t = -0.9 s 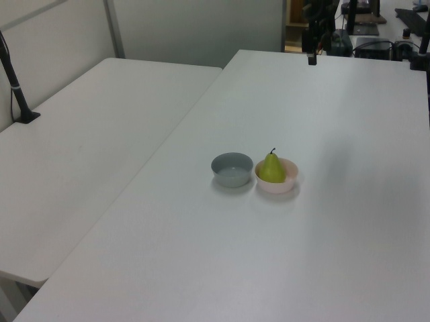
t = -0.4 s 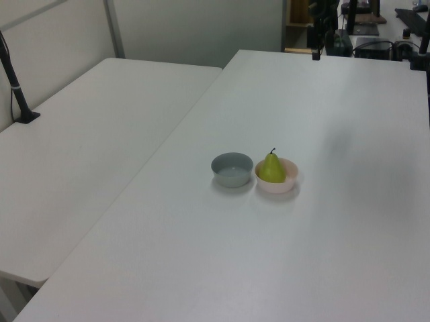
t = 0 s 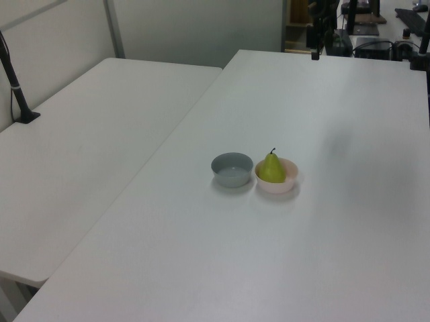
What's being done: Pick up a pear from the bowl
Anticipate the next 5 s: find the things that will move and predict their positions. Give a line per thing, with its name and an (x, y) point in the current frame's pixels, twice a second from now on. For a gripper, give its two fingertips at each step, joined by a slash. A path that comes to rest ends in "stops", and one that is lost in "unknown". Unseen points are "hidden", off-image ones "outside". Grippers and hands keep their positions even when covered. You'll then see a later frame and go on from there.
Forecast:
green pear: (272, 170) (272, 170) (272, 170) (272, 170) (272, 170) (272, 169) (273, 167) (282, 144) (294, 111) (302, 91) (298, 104)
gripper: (329, 48)/(316, 60) (321, 54)/(310, 66) (299, 82)/(295, 96) (281, 120)/(279, 136) (276, 152)/(276, 170) (276, 160)/(277, 176) (276, 161)/(277, 175) (285, 133)/(287, 147) (298, 104)/(300, 115) (310, 80)/(311, 89) (302, 98)/(302, 108)

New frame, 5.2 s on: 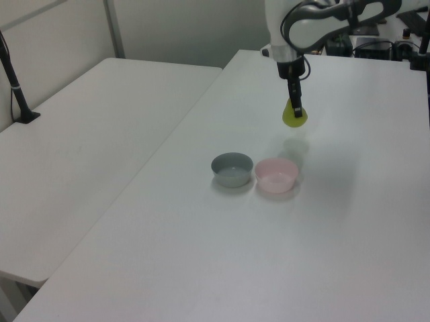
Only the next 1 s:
green pear: (294, 113) (292, 127) (293, 128)
gripper: (298, 107)/(299, 116) (295, 119)/(295, 130) (292, 105)/(290, 120)

